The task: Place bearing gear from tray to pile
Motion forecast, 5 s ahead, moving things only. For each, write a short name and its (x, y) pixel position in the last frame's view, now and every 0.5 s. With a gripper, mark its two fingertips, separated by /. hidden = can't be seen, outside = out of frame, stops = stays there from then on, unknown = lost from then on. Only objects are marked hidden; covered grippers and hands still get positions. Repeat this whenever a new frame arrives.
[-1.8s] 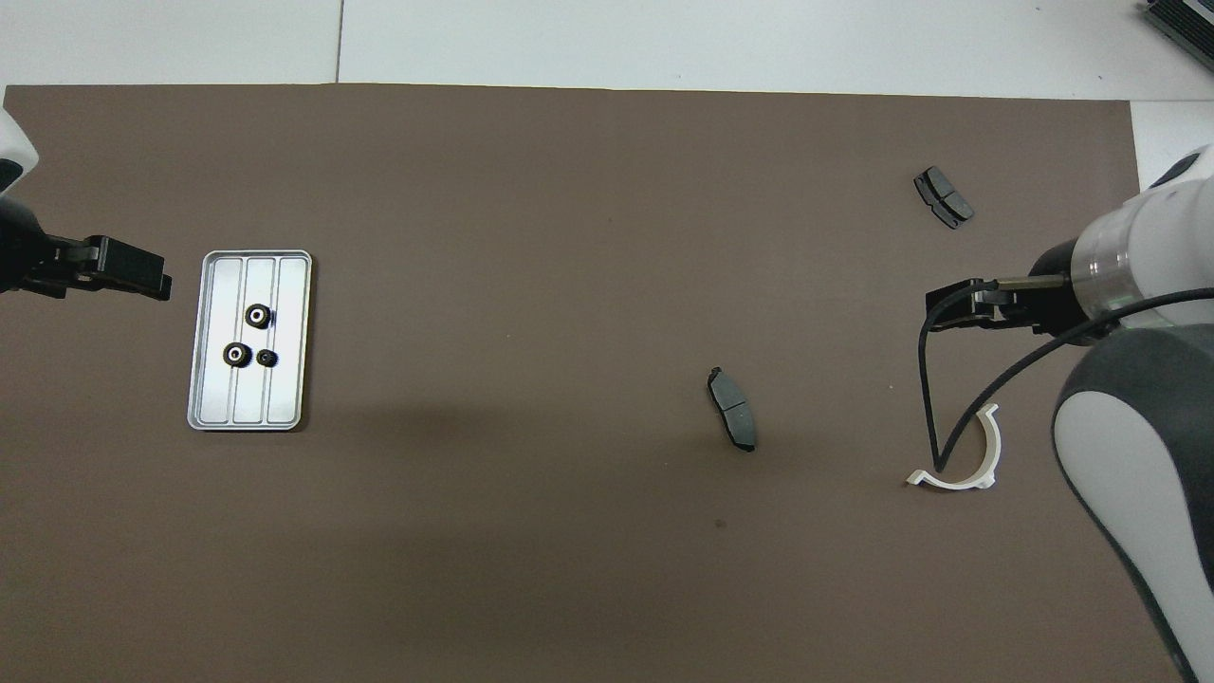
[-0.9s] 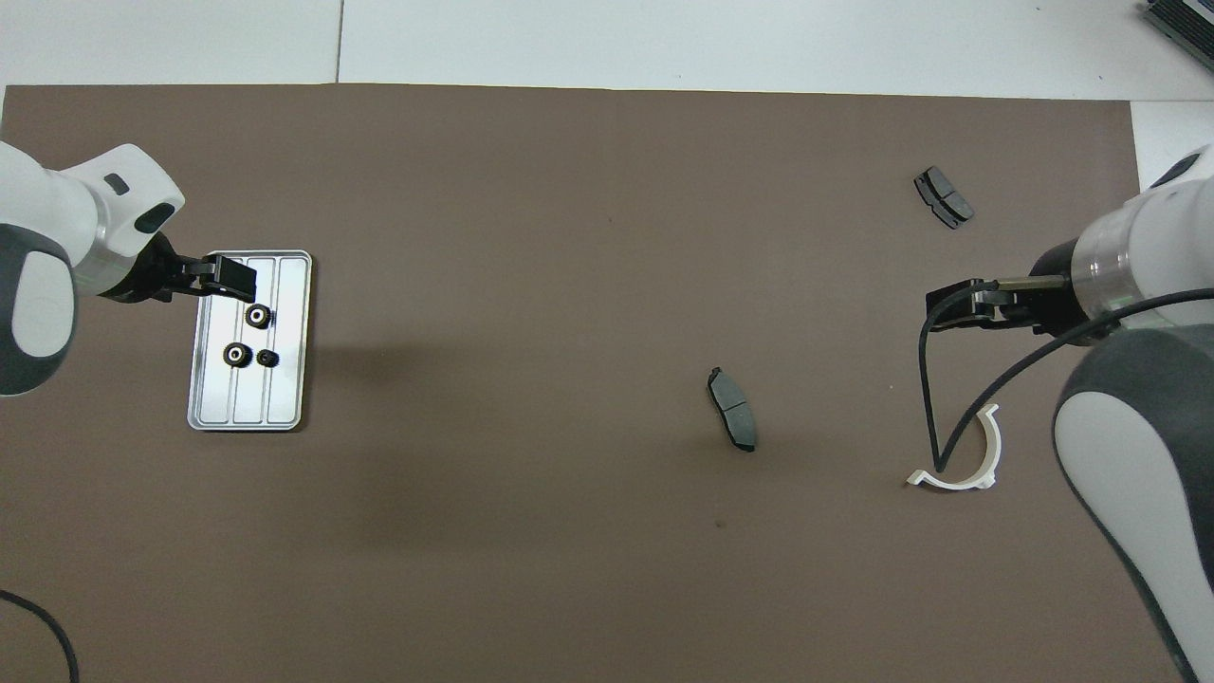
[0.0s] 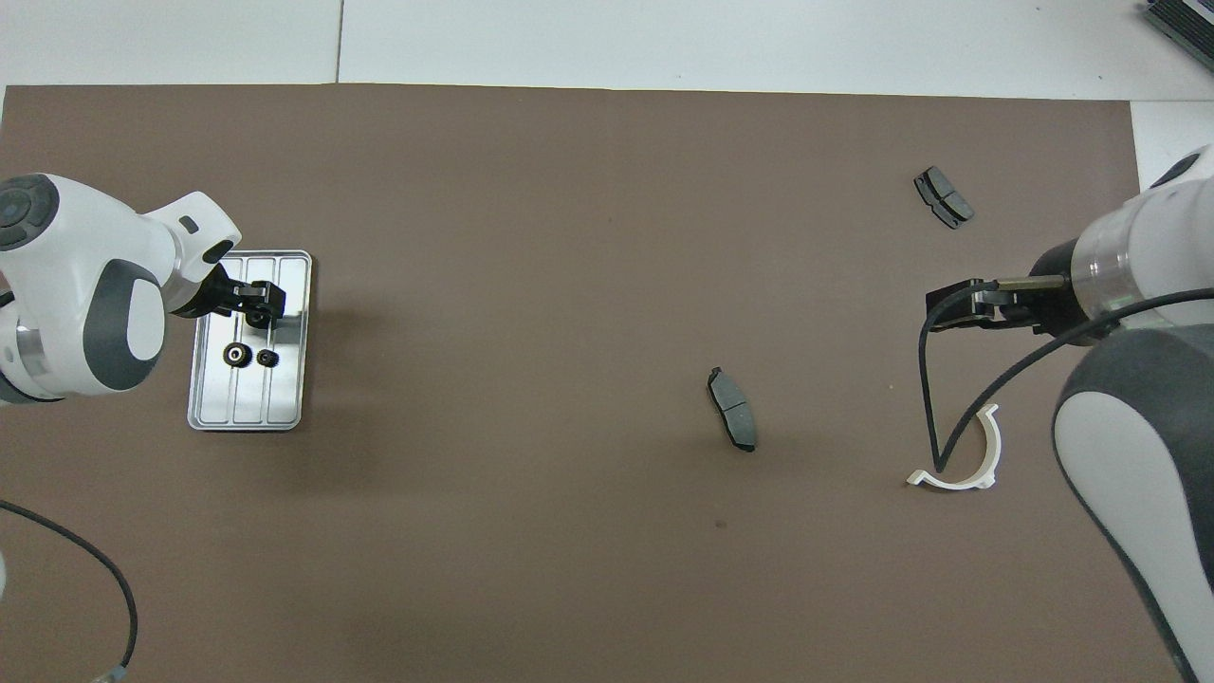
black bearing gear: (258, 315) (258, 315) (258, 315) (258, 315) (274, 305) (367, 306) (538, 343) (552, 349) stops
robot's left gripper: (274, 306)/(226, 305) (276, 300)/(235, 299) (271, 303)/(240, 303) (268, 303)/(245, 303) (283, 284)/(259, 285) (463, 297)/(439, 303) (549, 327)/(525, 333) (561, 326)/(530, 334) (472, 260)/(417, 278) (282, 285)/(228, 292) (257, 340)/(211, 344)
robot's right gripper: (1031, 321)/(935, 320) (1031, 321)/(935, 320) (1031, 321)/(935, 320) (1031, 321)/(935, 320) (1031, 321)/(935, 320) (1031, 321)/(935, 320) (1031, 321)/(935, 320) (1031, 321)/(935, 320) (1030, 311)/(934, 310) (945, 308)/(854, 315) (734, 330)/(653, 338)

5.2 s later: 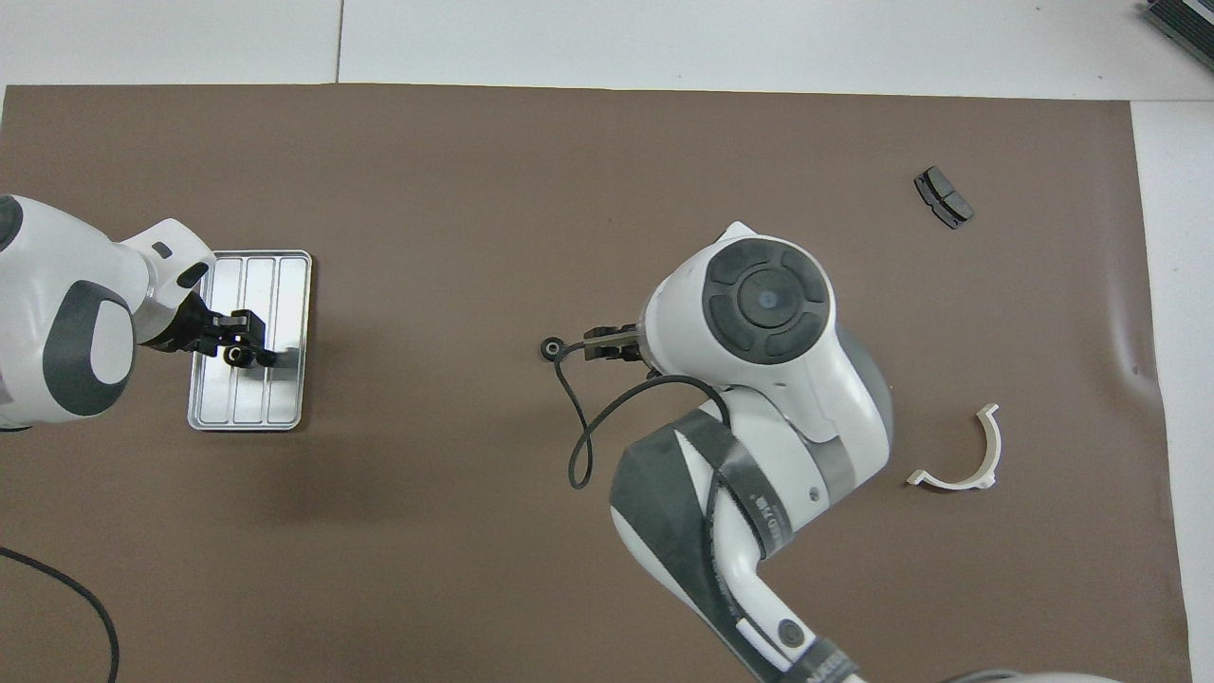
black bearing gear: (237, 353) (237, 353) (237, 353) (241, 355) (241, 355) (247, 316) (376, 314) hidden hidden (567, 359) (567, 359)
robot's left gripper: (255, 341)/(211, 345) (240, 344)/(202, 349) (246, 344)/(210, 348) (247, 349)/(218, 352) (245, 347)/(220, 350) (250, 311)/(224, 314) (373, 298)/(347, 305) (556, 330)/(532, 340) (585, 346)/(553, 356) (581, 334)/(529, 352) (424, 275)/(372, 293)
robot's right gripper: (694, 343)/(615, 349) (580, 369)/(510, 372) (570, 341)/(514, 342) (574, 348)/(525, 348) (572, 353)/(532, 354) (567, 353)/(544, 354) (662, 297)/(638, 298) (829, 302)/(804, 305) (941, 327)/(917, 331) (960, 323)/(932, 327) (949, 311)/(883, 318)

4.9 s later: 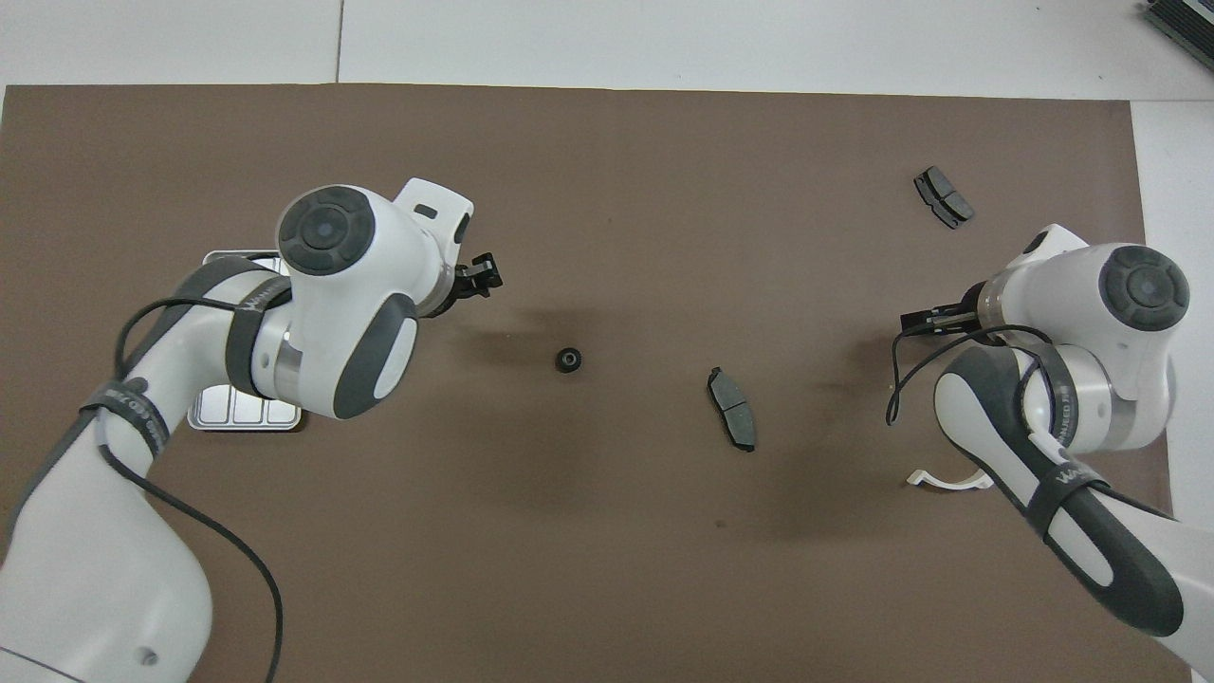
black bearing gear: (567, 359) (567, 359) (567, 359) hidden hidden hidden hidden hidden hidden (840, 378) (840, 378)
small black bearing gear: hidden (273, 364) (273, 364) (273, 364) (273, 364) (273, 364) (273, 364) (273, 364) (310, 333) (436, 333) (563, 360)
robot's left gripper: (474, 284)/(425, 303) (341, 286)/(288, 295) (283, 311)/(236, 317) (279, 339)/(240, 344) (283, 347)/(248, 352) (283, 354)/(254, 357) (278, 355)/(260, 357) (278, 354)/(260, 356) (275, 306)/(256, 309) (453, 321)/(435, 326) (558, 350)/(537, 357)
robot's right gripper: (971, 316)/(908, 325) (801, 312)/(733, 305) (655, 327)/(592, 307) (608, 348)/(552, 330) (600, 360)/(552, 347) (590, 360)/(567, 353) (632, 334)/(608, 327) (771, 340)/(746, 338) (835, 365)/(811, 365) (879, 358)/(816, 362) (885, 312)/(817, 316)

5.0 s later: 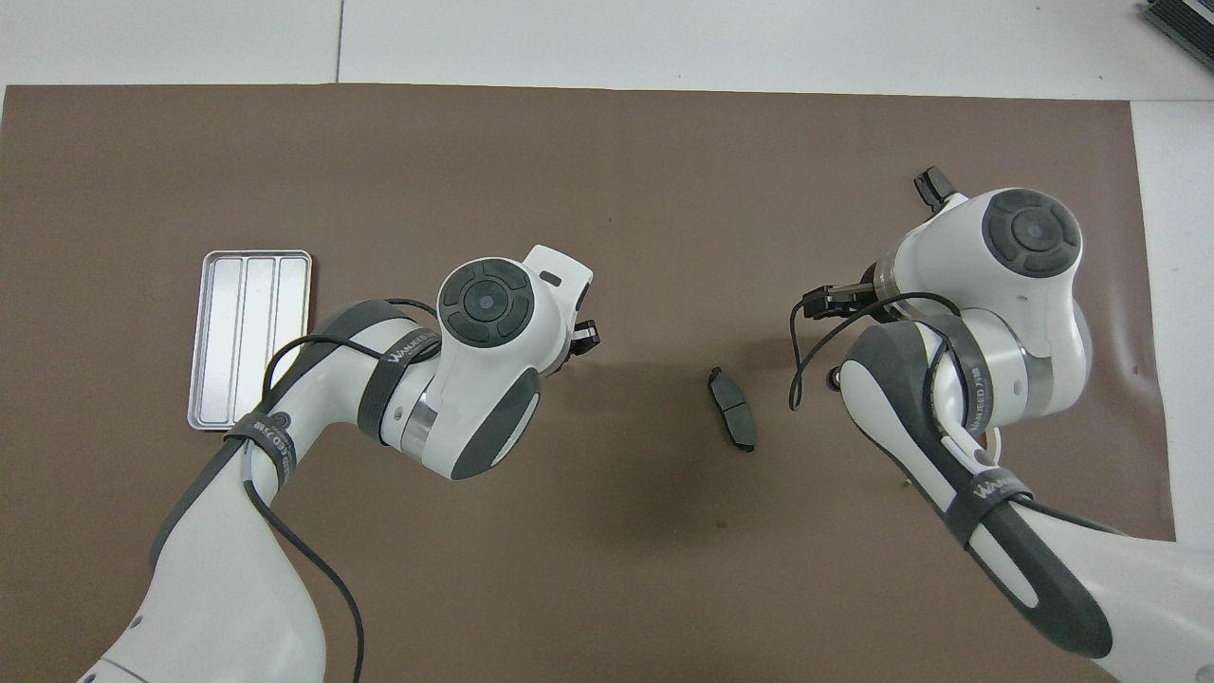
small black bearing gear: (565, 360) (565, 360) (565, 360) hidden hidden hidden hidden hidden hidden (831, 249) (831, 249)
robot's left gripper: (559, 350)/(537, 357) (535, 290)/(492, 308) (279, 227)/(225, 244) (172, 291)/(105, 302) (171, 311)/(67, 308) (165, 281)/(61, 278) (167, 260)/(63, 256) (169, 267)/(66, 264) (170, 276)/(67, 272) stops
robot's right gripper: (885, 310)/(817, 314) (858, 278)/(788, 276) (712, 309)/(643, 296) (602, 355)/(540, 341) (591, 358)/(545, 348) (584, 361)/(556, 355) (591, 339)/(576, 336) (702, 263)/(686, 261) (818, 241)/(802, 240) (864, 240)/(817, 238) (917, 223)/(843, 220)

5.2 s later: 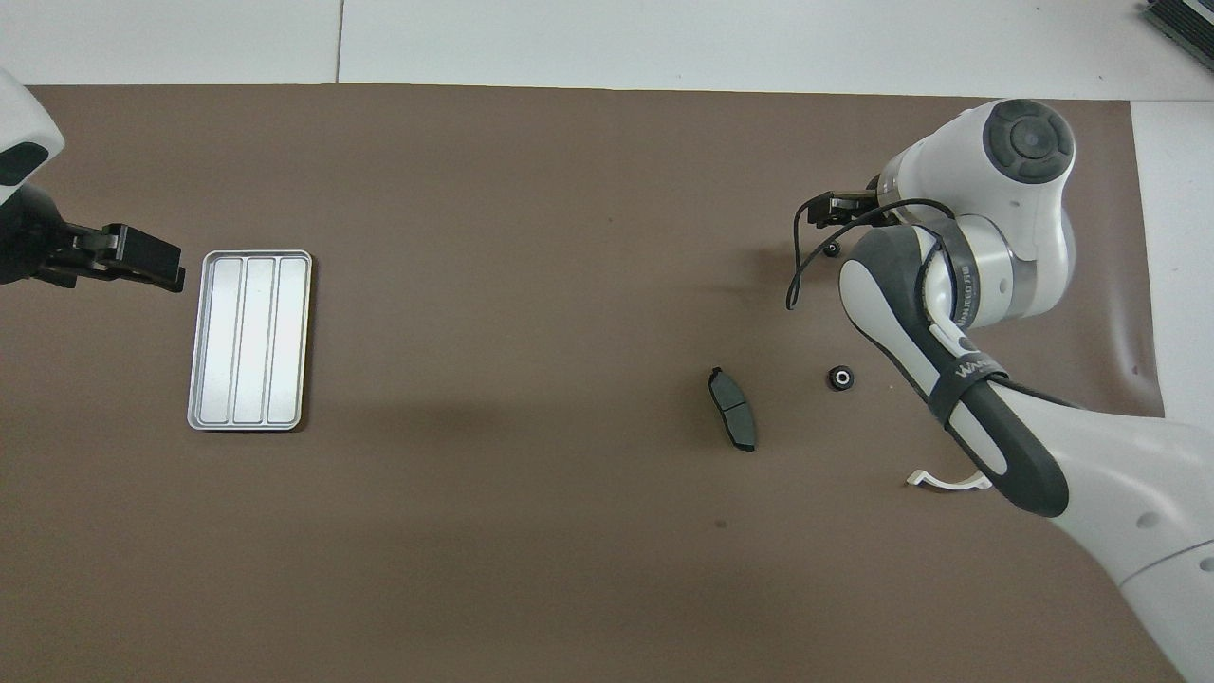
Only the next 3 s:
robot's right gripper: (948, 224)/(867, 221) (1035, 268)/(935, 262) (1072, 312)/(967, 304) (1067, 319)/(963, 311) (1062, 337)/(960, 334) (1063, 337)/(960, 334) (1066, 326)/(962, 323)

